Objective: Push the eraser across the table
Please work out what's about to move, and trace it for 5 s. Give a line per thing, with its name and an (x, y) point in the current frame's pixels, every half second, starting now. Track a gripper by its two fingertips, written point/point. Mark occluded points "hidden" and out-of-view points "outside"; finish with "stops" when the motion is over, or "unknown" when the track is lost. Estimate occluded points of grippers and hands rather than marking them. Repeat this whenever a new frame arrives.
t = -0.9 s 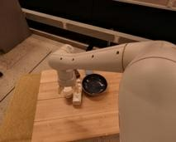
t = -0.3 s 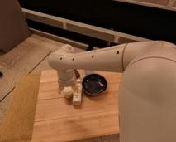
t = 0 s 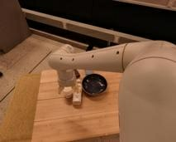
robot's right gripper: (61, 93)/(78, 91) (61, 93)/(78, 91) (66, 93)/(73, 92) (70, 91)/(72, 90) (80, 84)/(81, 84) (80, 80)/(81, 80) (79, 79)/(80, 79) (80, 77)/(81, 77) (78, 75)/(79, 75) (76, 73)/(77, 73) (78, 78)/(79, 78)

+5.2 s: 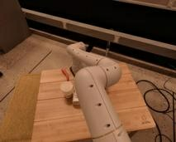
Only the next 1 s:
robot's right gripper: (79, 78)/(80, 78) (76, 77)/(77, 77) (77, 68)/(78, 68)

